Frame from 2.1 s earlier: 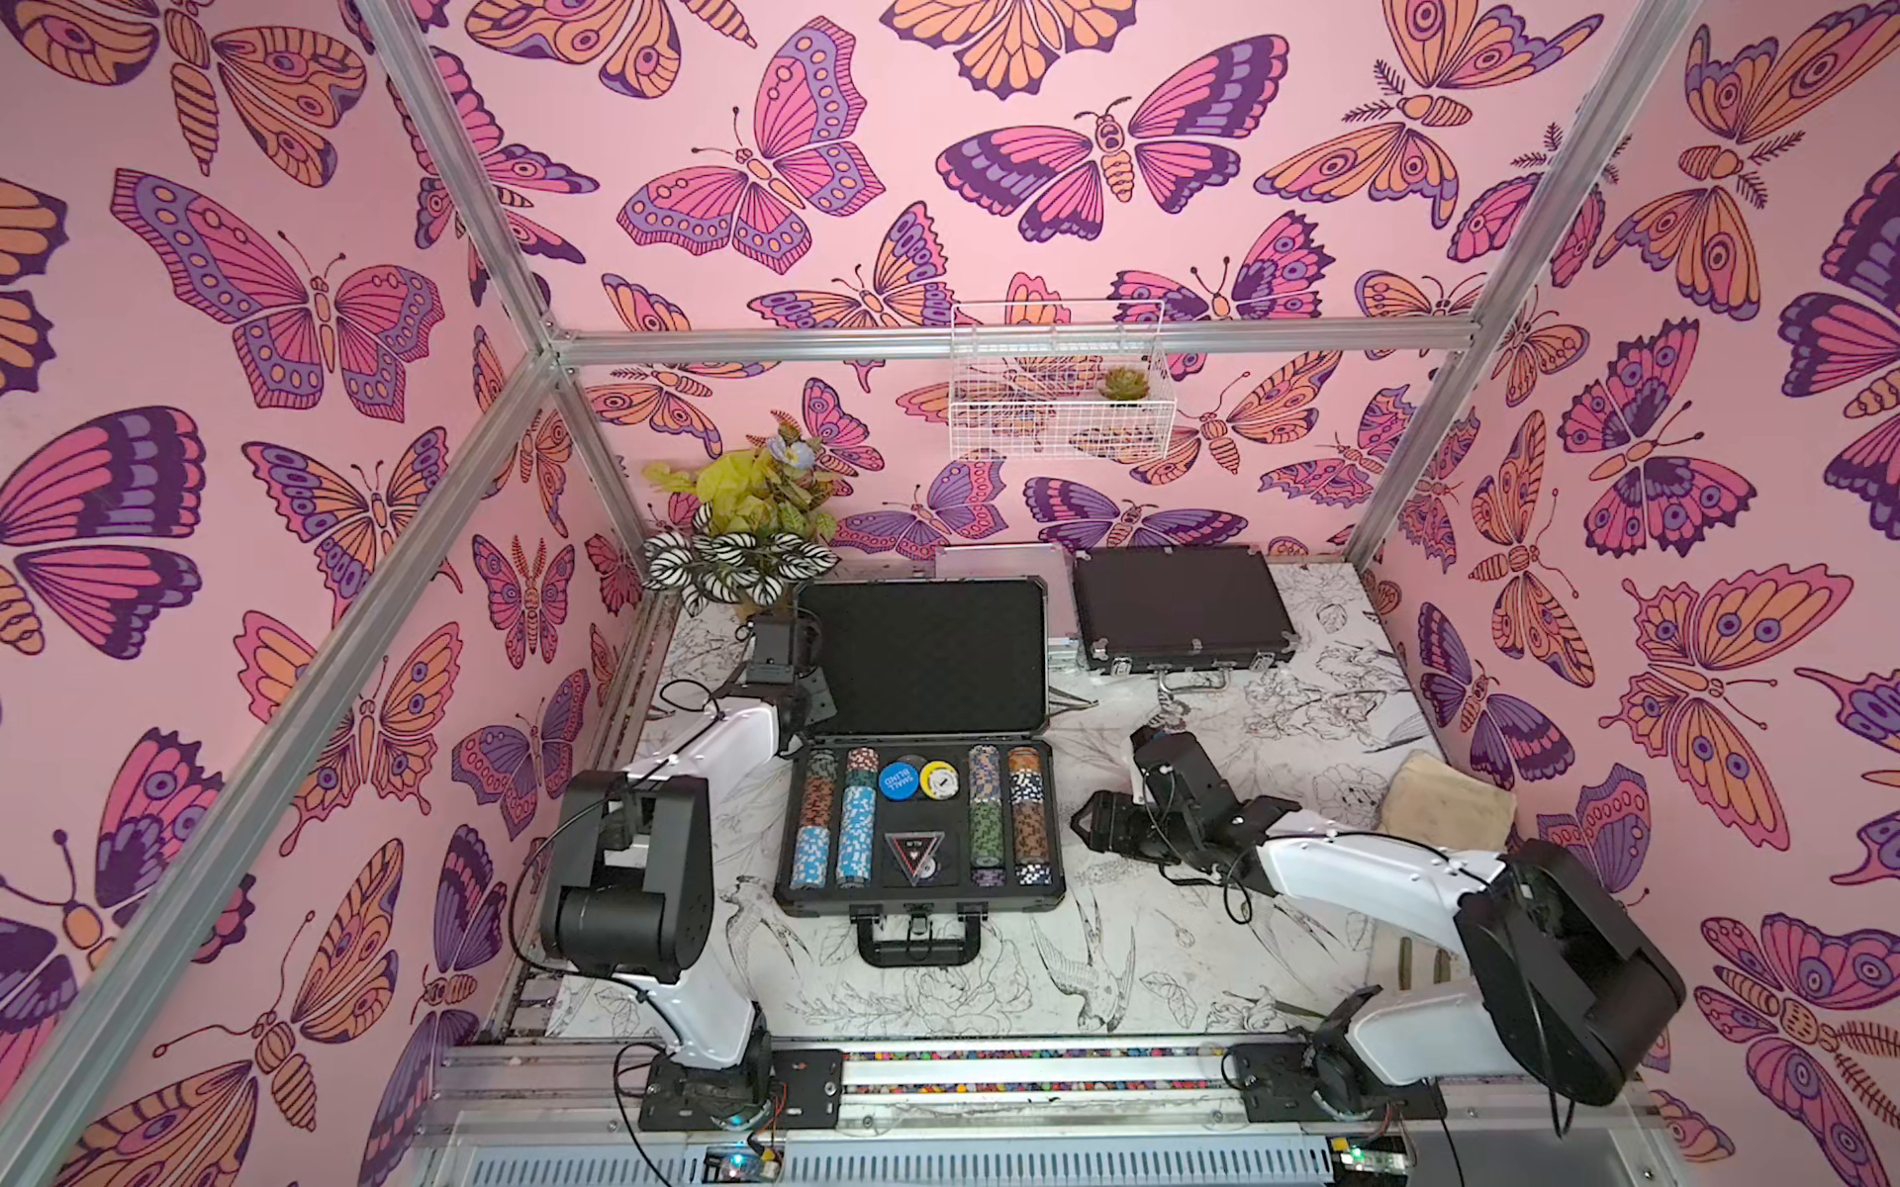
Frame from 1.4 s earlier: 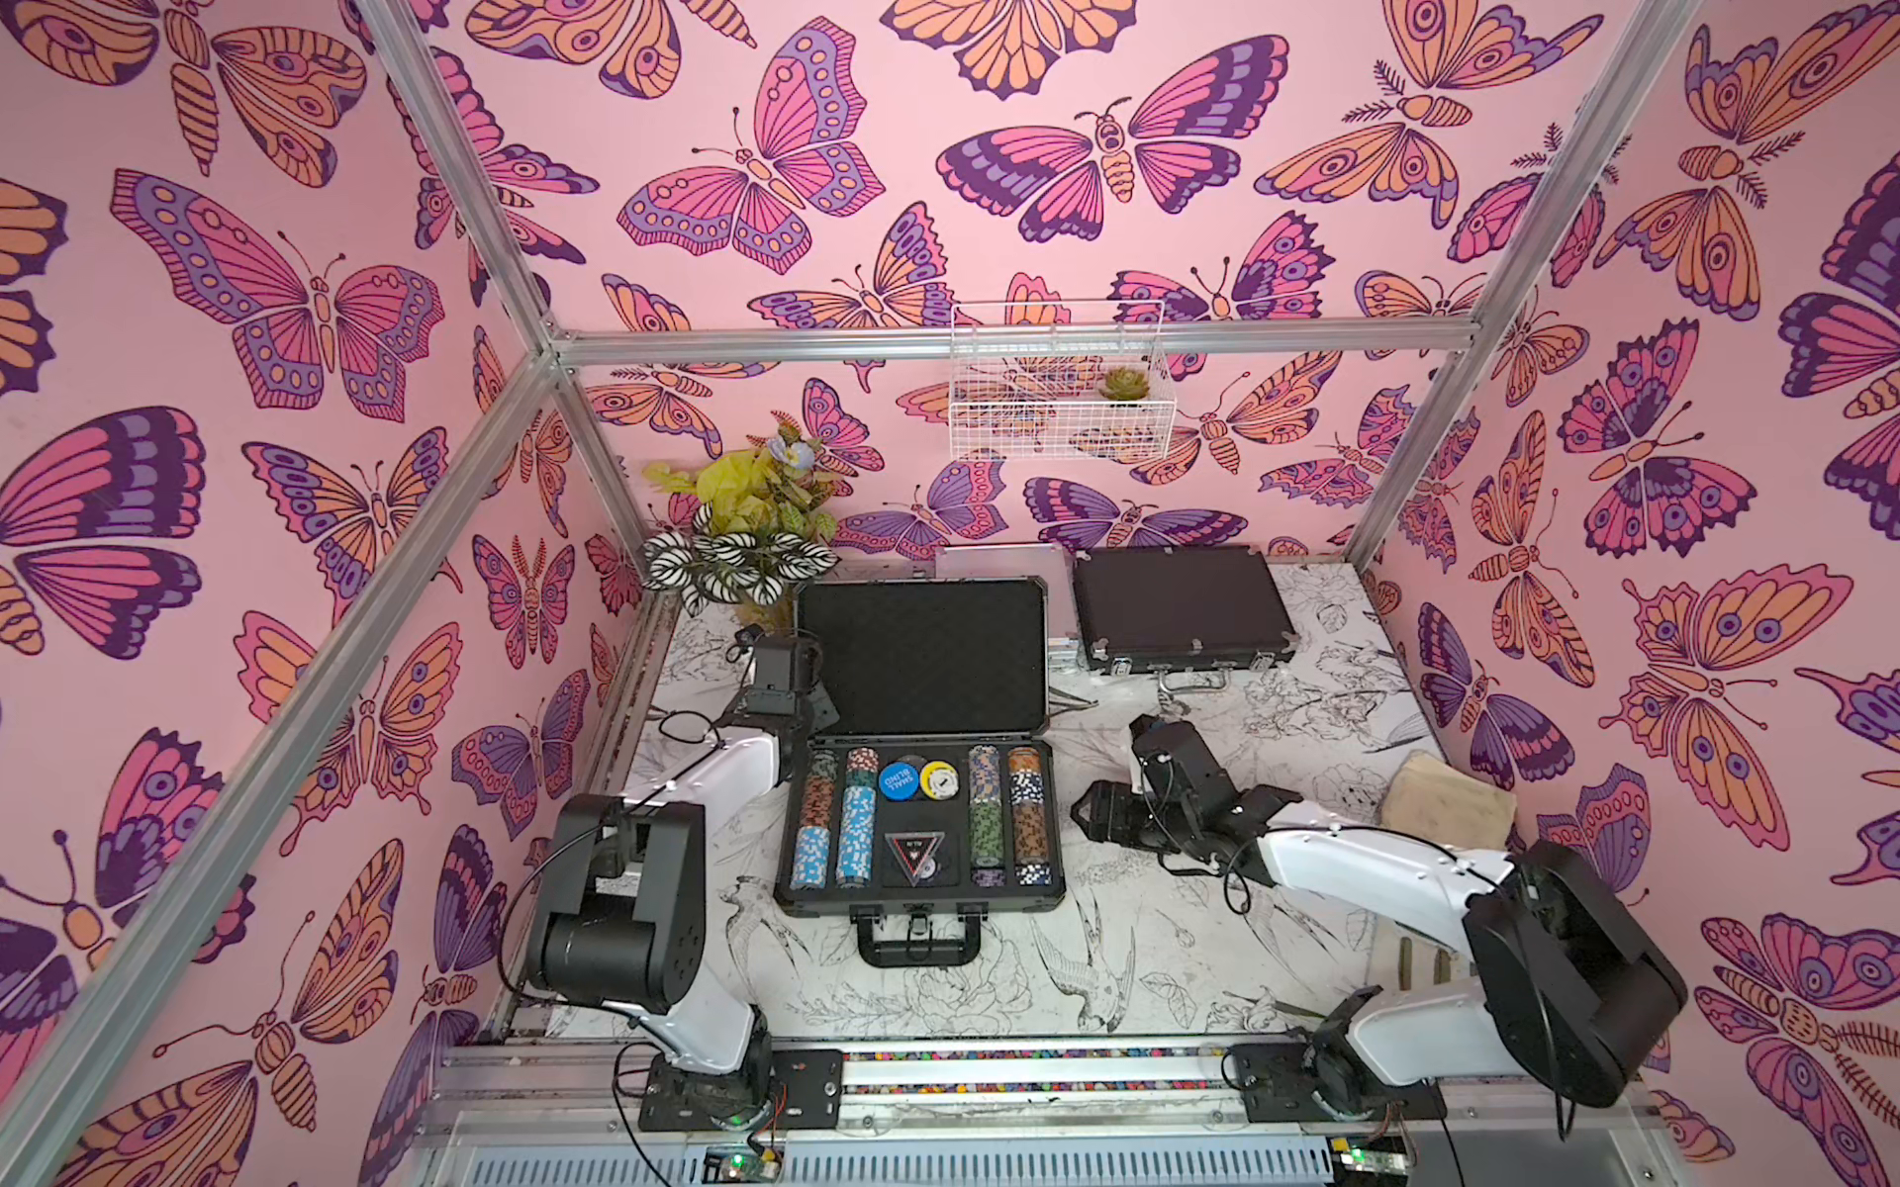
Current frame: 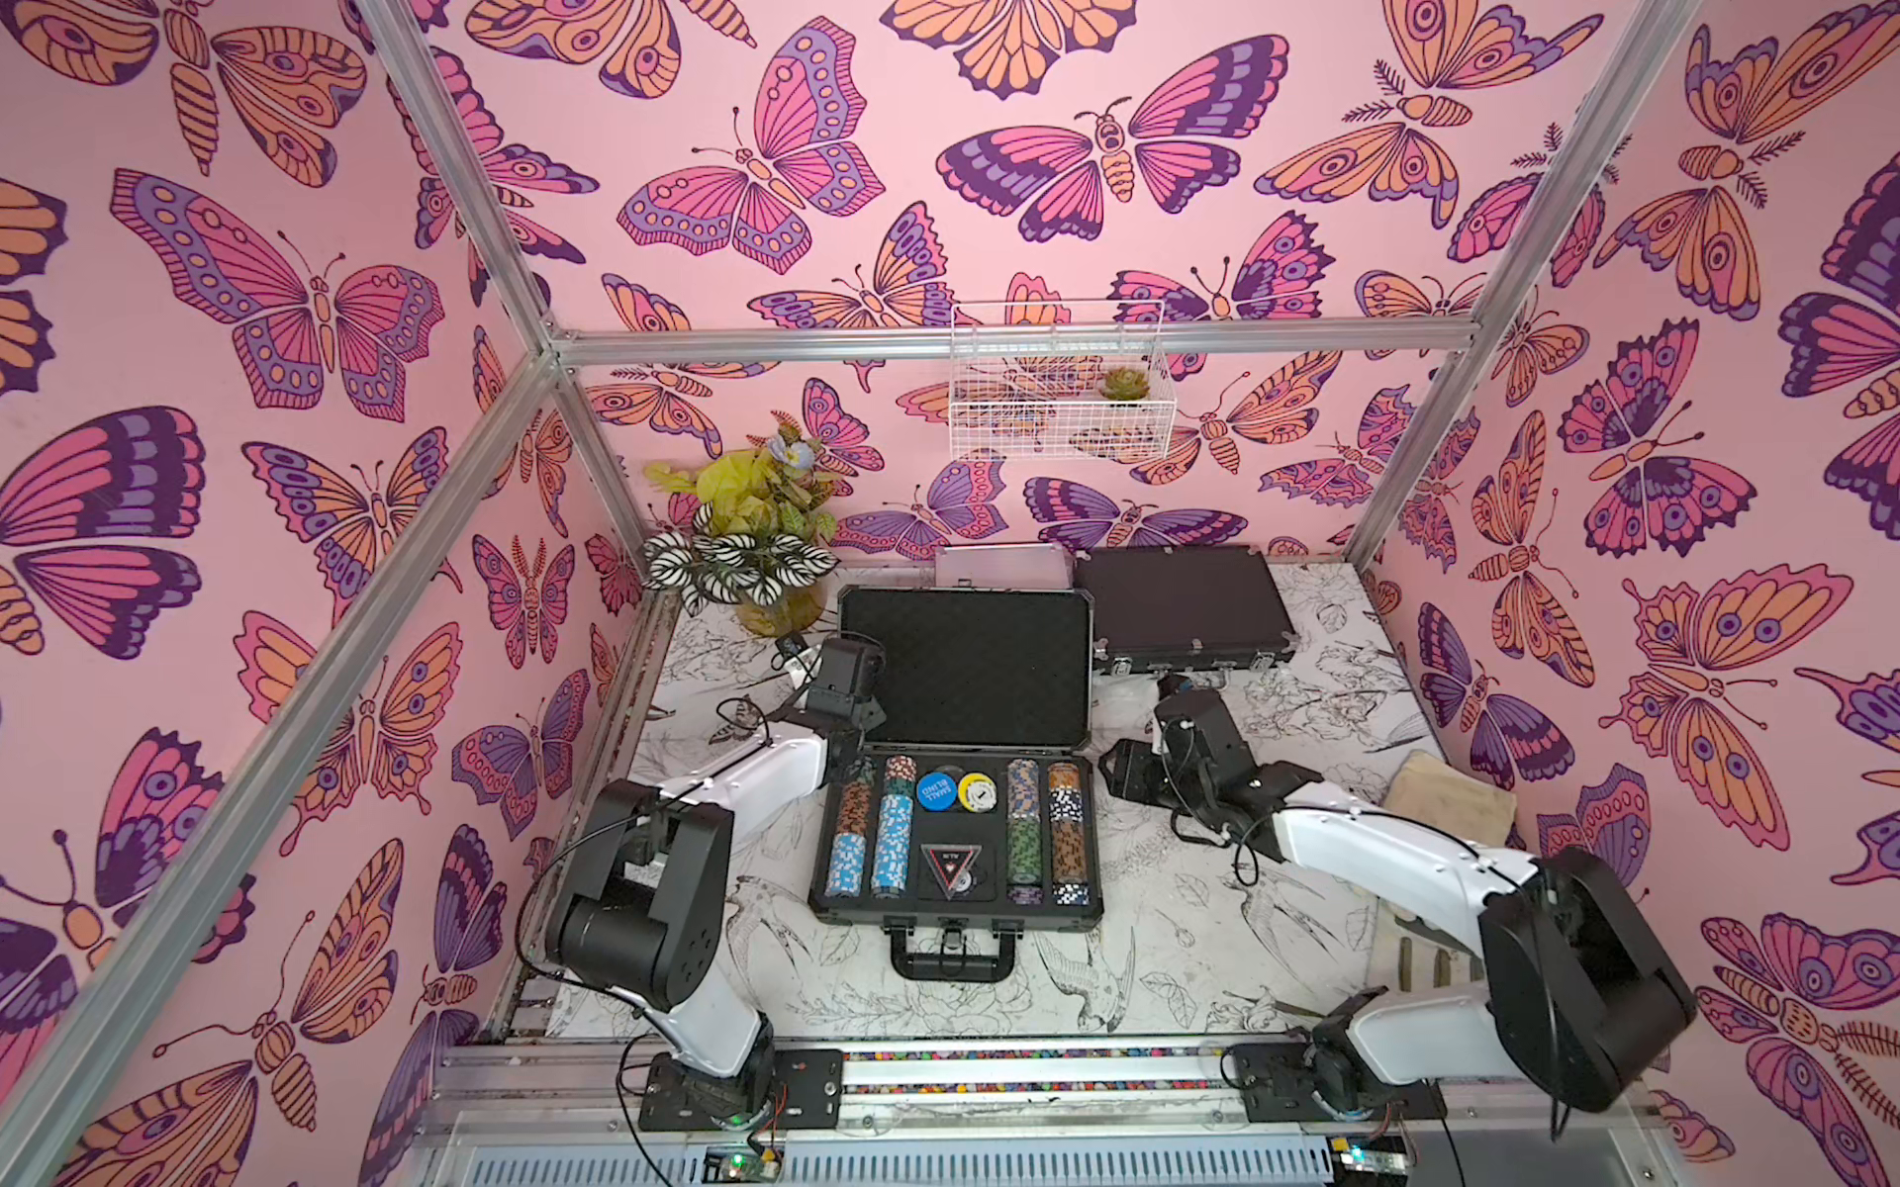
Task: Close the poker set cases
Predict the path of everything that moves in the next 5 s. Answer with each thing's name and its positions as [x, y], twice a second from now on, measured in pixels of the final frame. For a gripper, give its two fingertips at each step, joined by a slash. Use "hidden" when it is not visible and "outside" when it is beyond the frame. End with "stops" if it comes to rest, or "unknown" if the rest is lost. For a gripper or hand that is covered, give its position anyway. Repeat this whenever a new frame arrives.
large dark grey poker case: [959, 769] [959, 769] [959, 769] [959, 769] [992, 763] [1005, 751] stops
robot's left gripper: [837, 710]/[847, 704] [836, 710]/[847, 704] [836, 711]/[847, 704] [836, 711]/[847, 704] [863, 712]/[873, 707] [879, 700]/[889, 694] [878, 701]/[905, 689] [905, 693]/[934, 677] [934, 618]/[954, 591] [937, 591]/[950, 565] [923, 582]/[928, 568]
robot's right gripper: [1100, 763]/[1134, 770] [1094, 723]/[1123, 727] [1090, 715]/[1120, 720] [1072, 697]/[1091, 700] [1102, 688]/[1107, 688] [1108, 665]/[1112, 665] [1098, 661]/[1115, 661] [1099, 638]/[1129, 639] [1104, 701]/[1136, 705] stops

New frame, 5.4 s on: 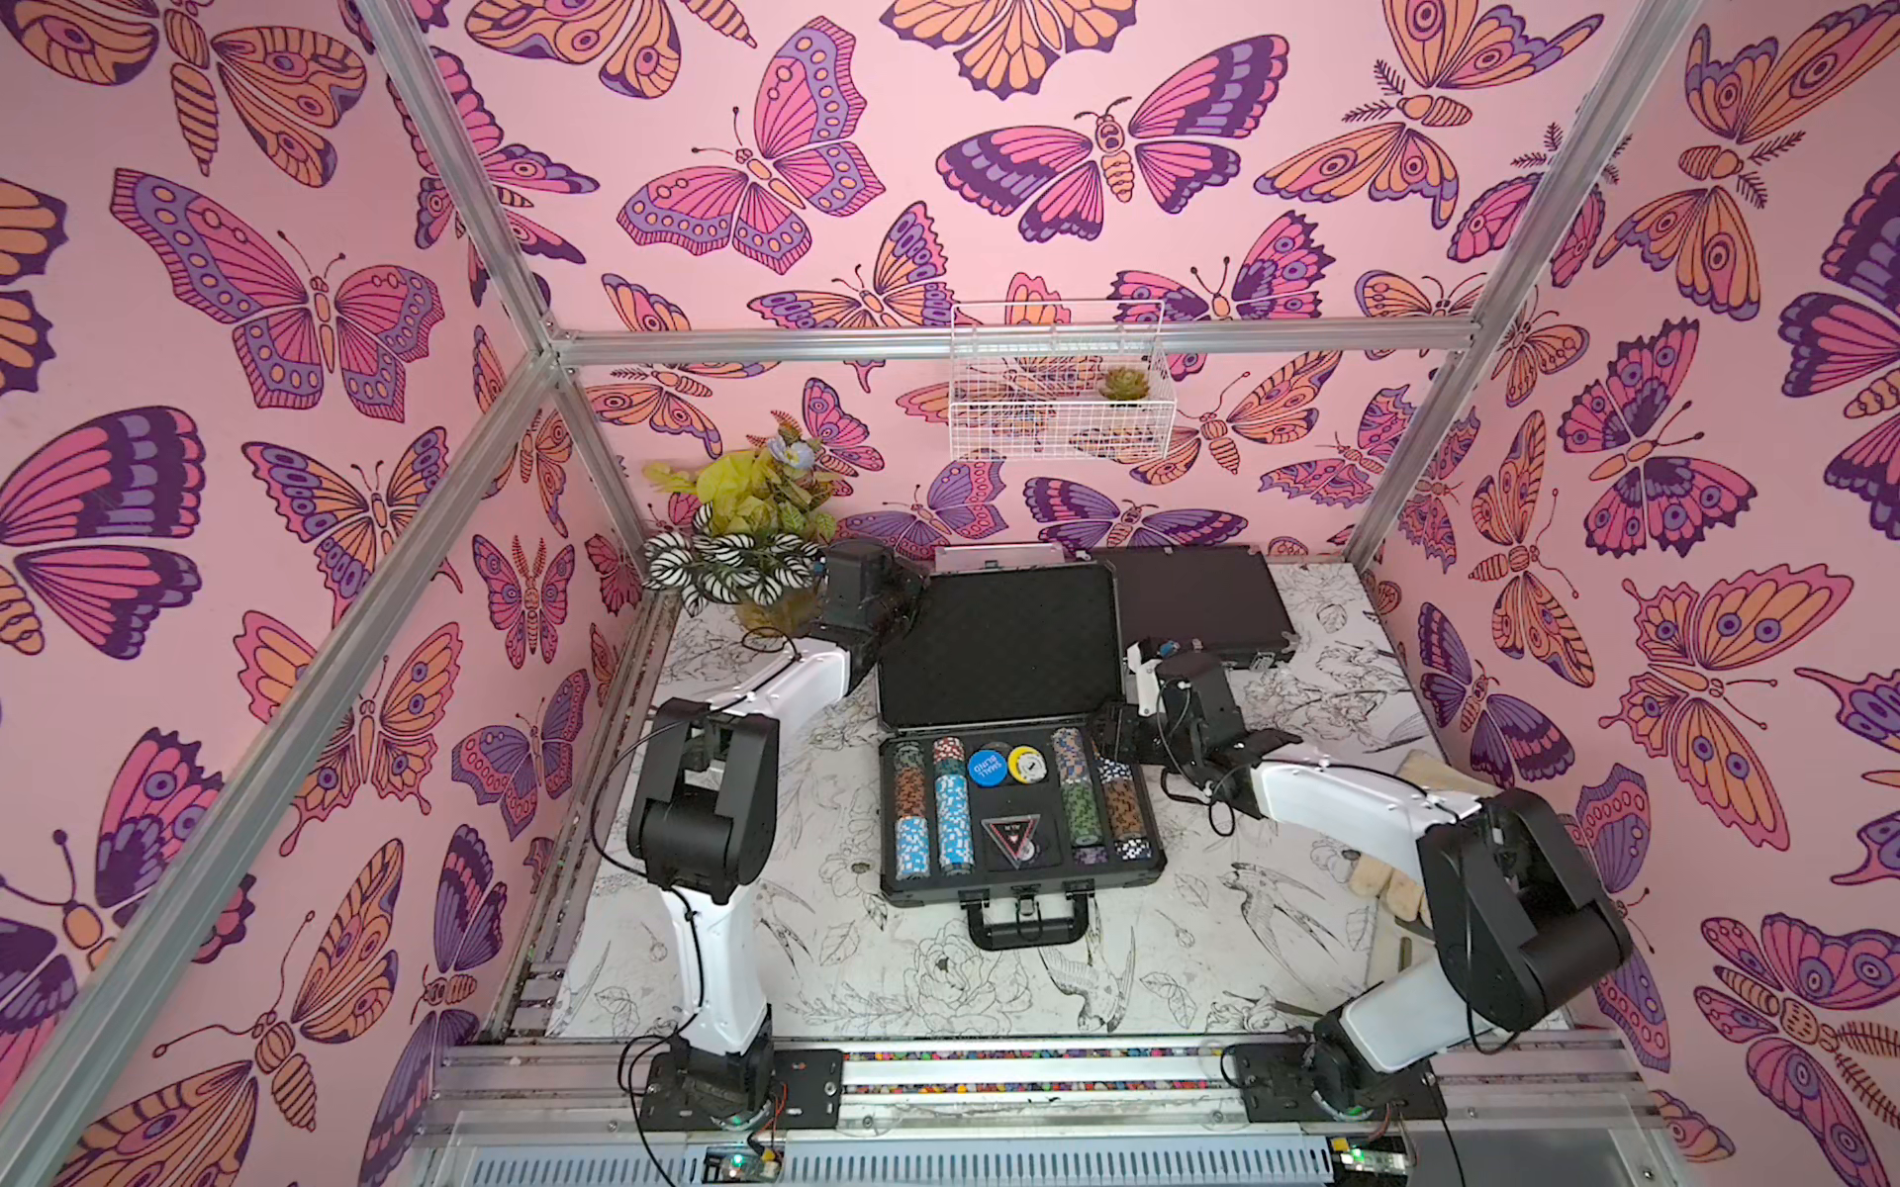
robot's left gripper: [925, 578]/[929, 570] [924, 583]/[927, 576] [926, 619]/[928, 614] [931, 674]/[934, 668] [922, 727]/[939, 704] [890, 789]/[916, 766] [871, 762]/[902, 741] [836, 694]/[866, 683] [868, 612]/[892, 609] [864, 608]/[879, 606] [871, 608]/[876, 607]
robot's right gripper: [1086, 722]/[1117, 724] [1103, 714]/[1135, 718] [1118, 711]/[1150, 720] [1137, 721]/[1170, 734] [1148, 707]/[1178, 724] [1143, 715]/[1173, 732] [1131, 695]/[1160, 711] [1130, 701]/[1159, 718] [1128, 704]/[1156, 720] stops

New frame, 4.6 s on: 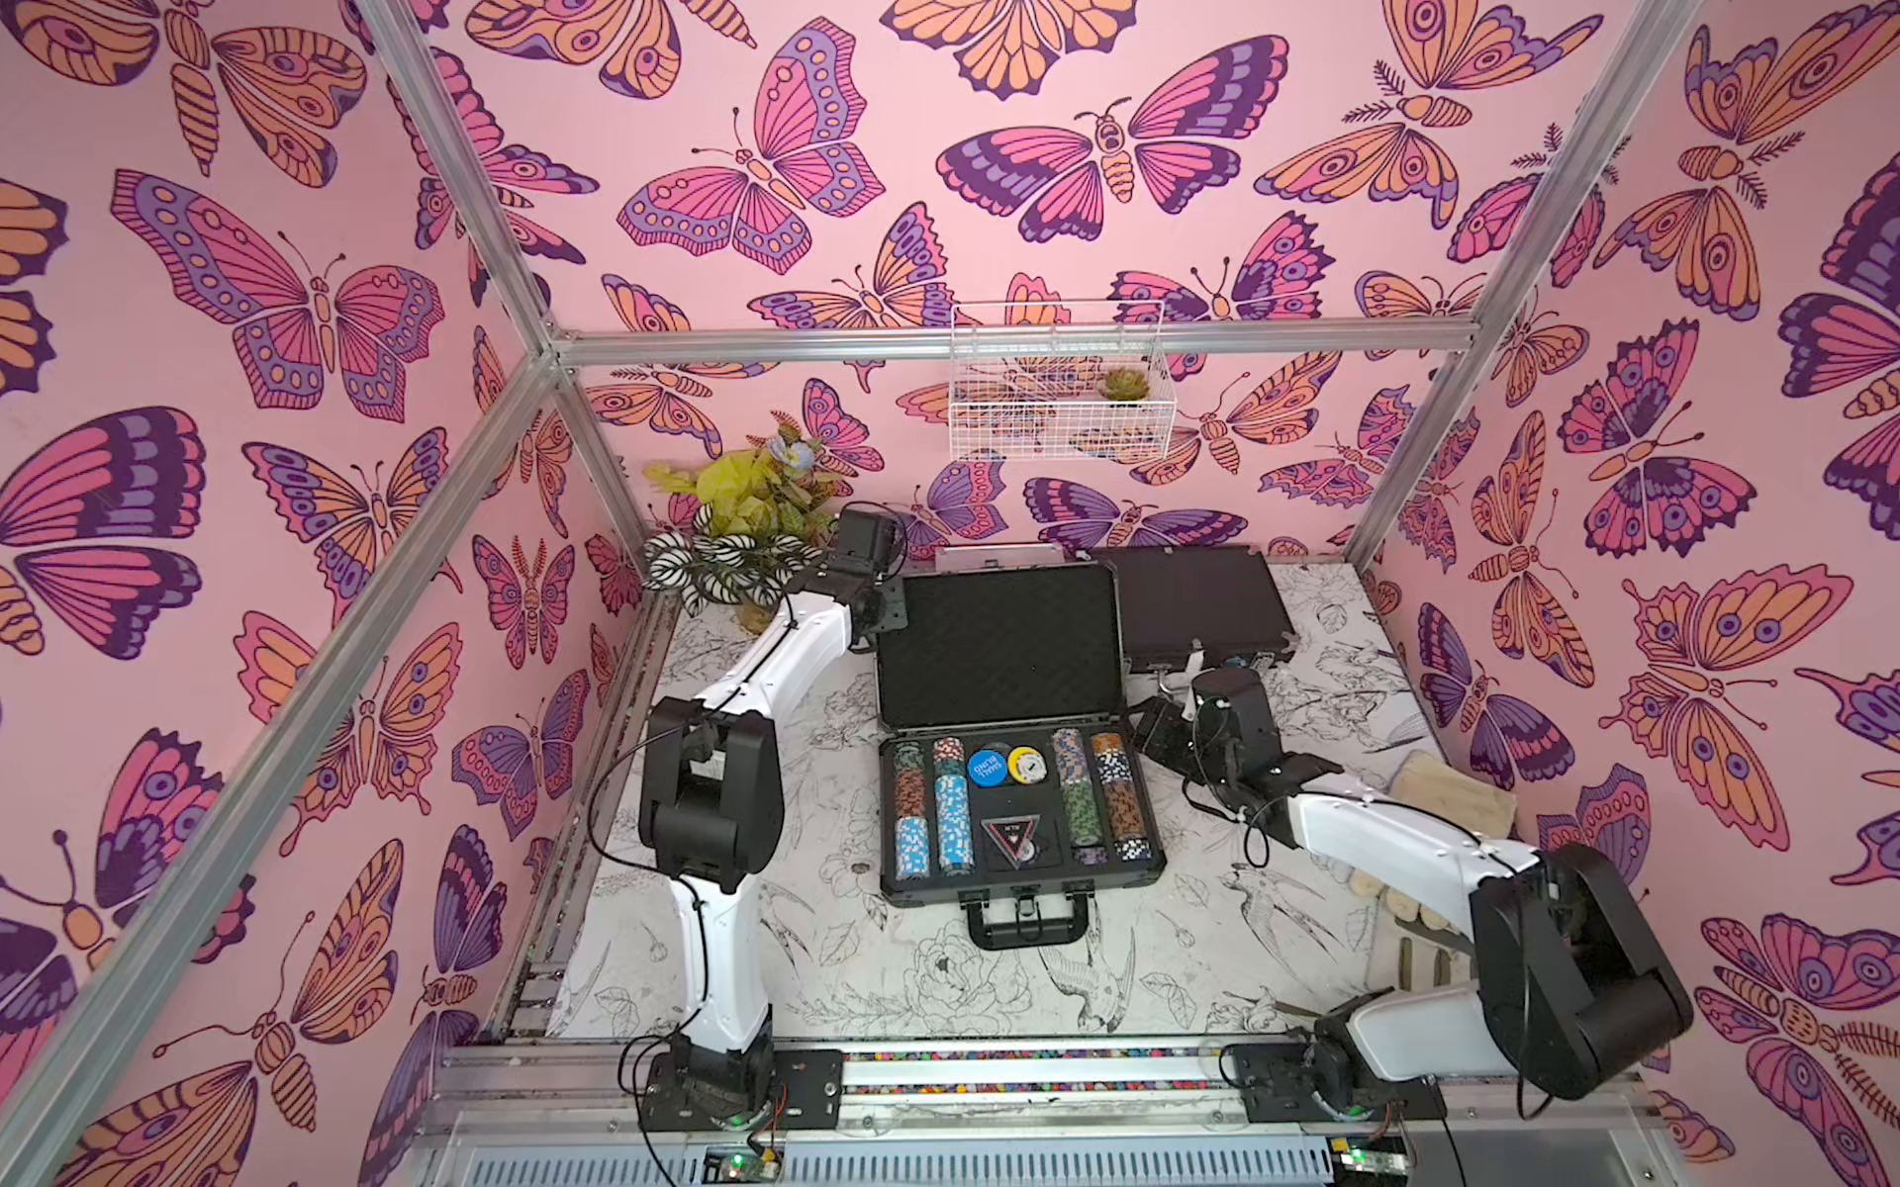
robot's left gripper: [867, 607]/[879, 606] [869, 610]/[875, 609] [867, 637]/[874, 637] [862, 673]/[873, 672] [842, 719]/[868, 712] [858, 628]/[900, 620] [894, 598]/[920, 570] [895, 588]/[908, 564] [909, 578]/[913, 567] [906, 591]/[911, 581] [906, 643]/[910, 633]

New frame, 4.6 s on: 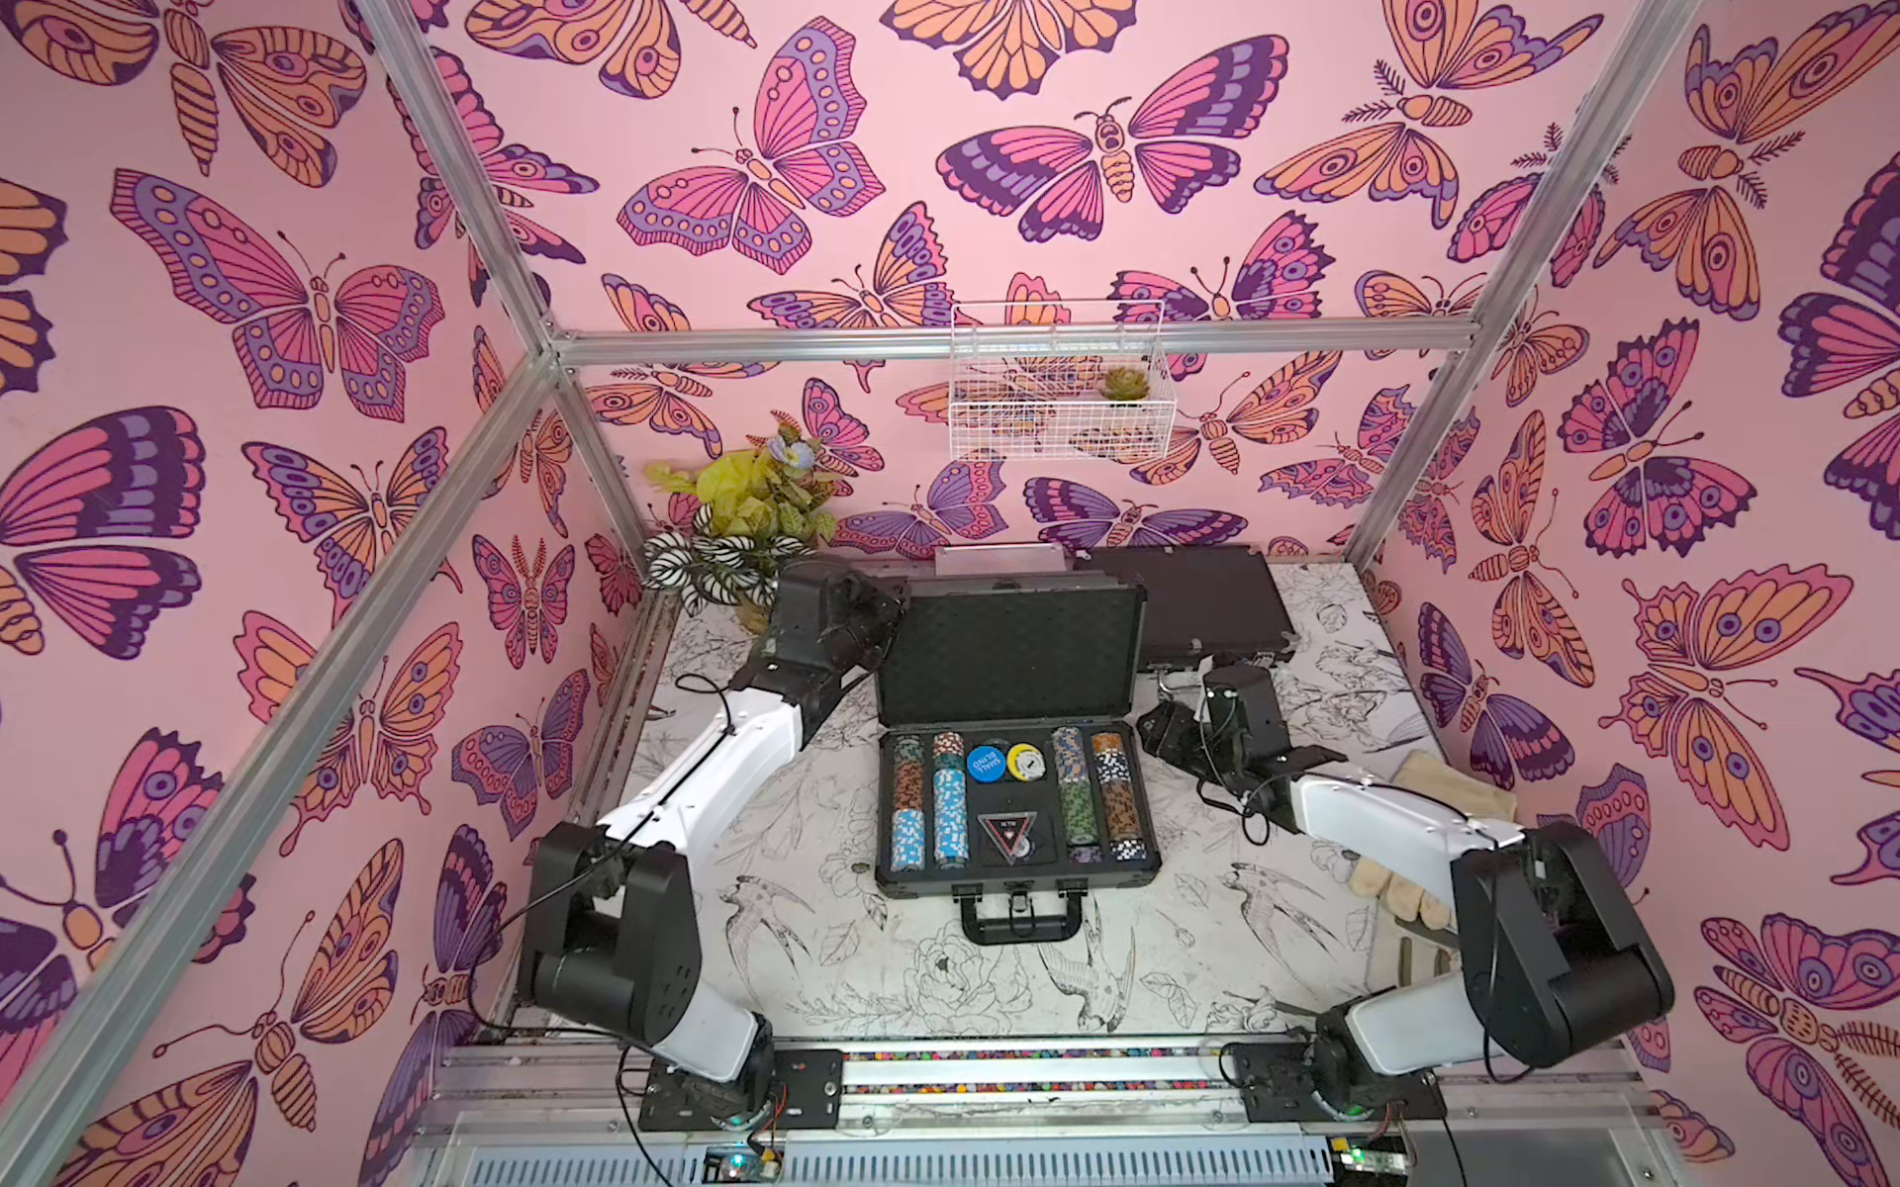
large dark grey poker case: [1012, 748] [1015, 761] [1013, 745] [1010, 742] [1009, 742] [1009, 742] [1009, 742] [1011, 751] [1014, 764] [1015, 779] [1015, 795]
robot's left gripper: [905, 601]/[909, 591] [909, 662]/[914, 653] [903, 780]/[918, 766] [899, 640]/[936, 646] [839, 516]/[890, 507] [875, 558]/[915, 546] [899, 573]/[923, 557] [895, 577]/[918, 563] [902, 613]/[923, 599] [896, 638]/[922, 626] [875, 650]/[908, 639]

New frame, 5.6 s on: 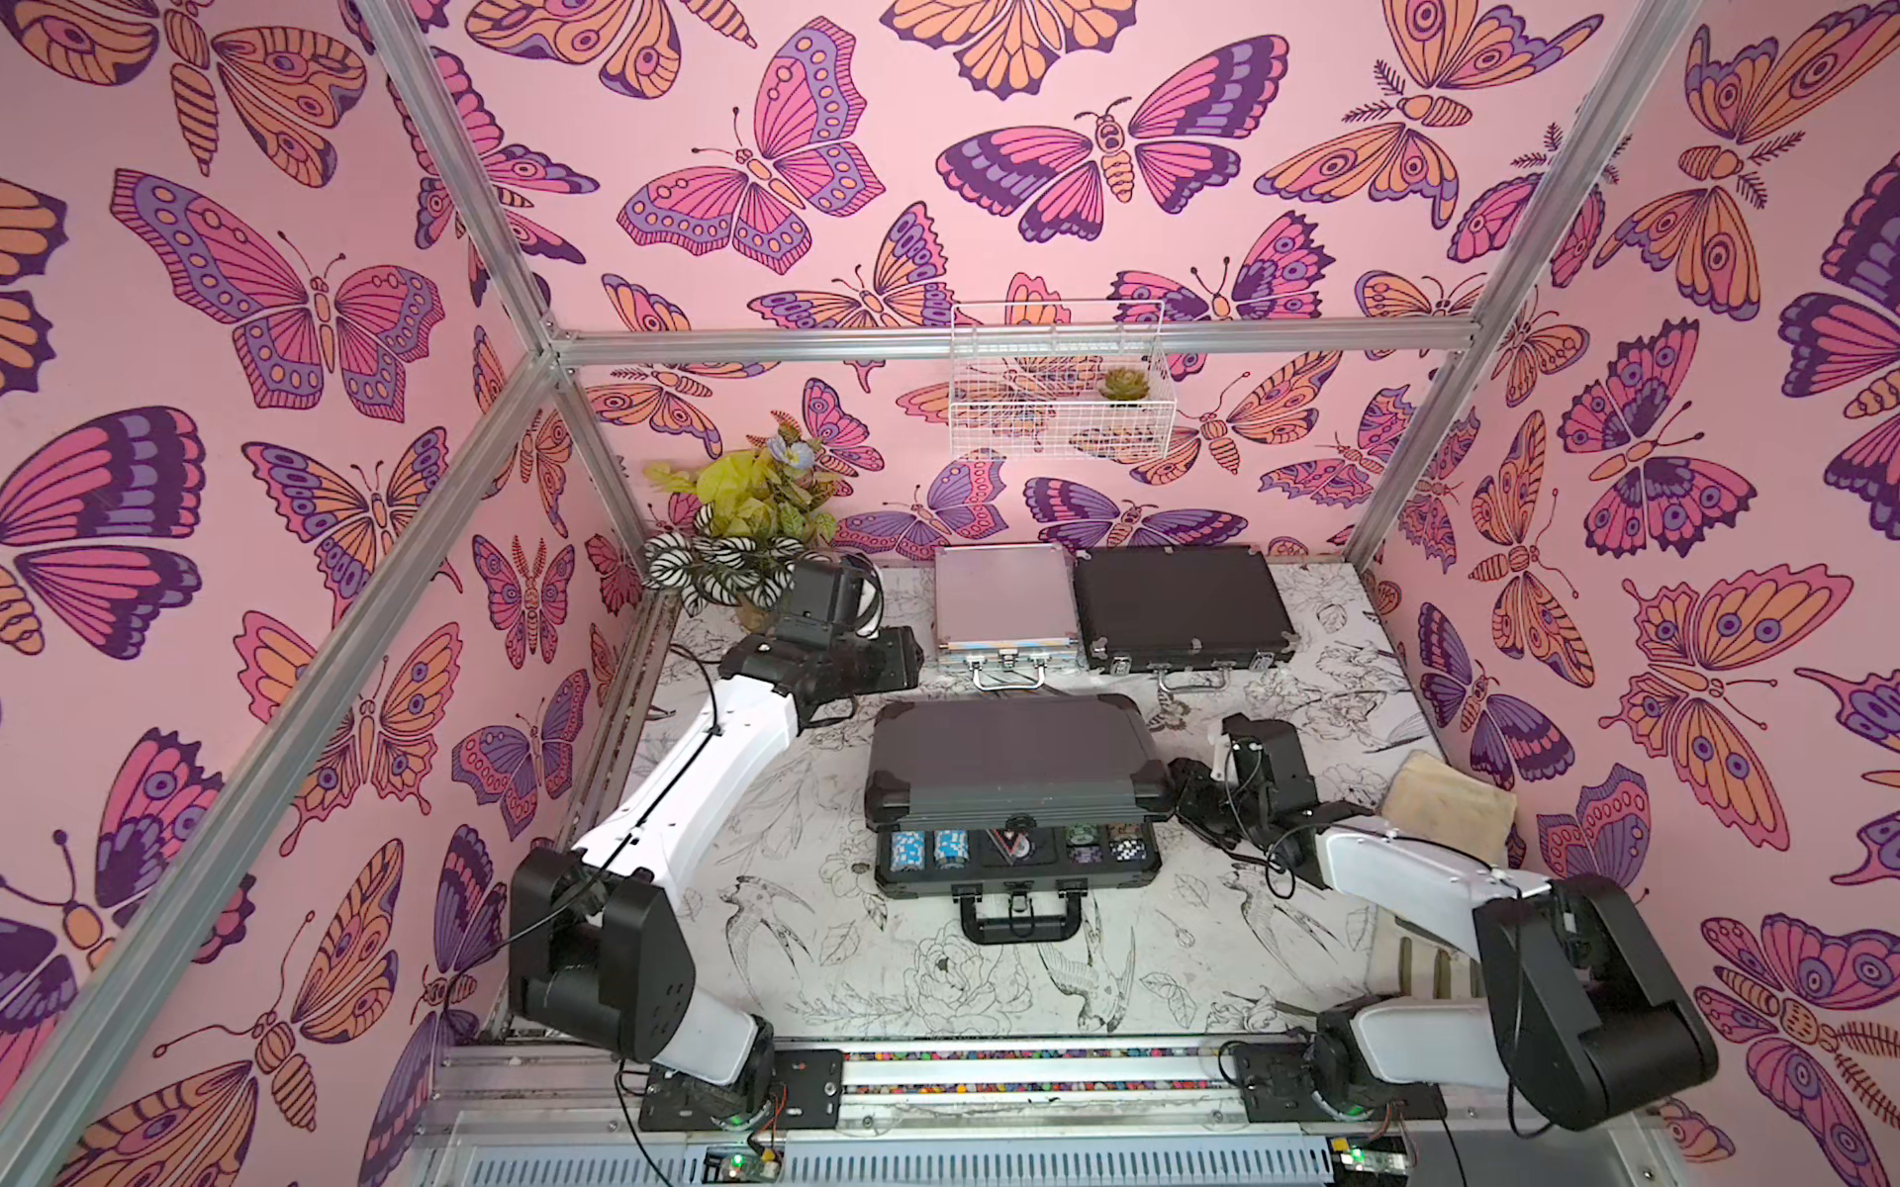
robot's left gripper: [884, 661]/[923, 656] [941, 706]/[977, 711] [955, 766]/[985, 773] [945, 767]/[974, 771] [943, 770]/[974, 775] [960, 827]/[1002, 834] [974, 905]/[1023, 916] [991, 908]/[1043, 913] [1004, 910]/[1054, 907] [1012, 909]/[1059, 901] [1008, 908]/[1049, 890]
robot's right gripper: [1140, 783]/[1168, 804] [1171, 799]/[1207, 816] [1175, 761]/[1211, 773] [1039, 746]/[1053, 743] [1021, 803]/[1026, 801] stops

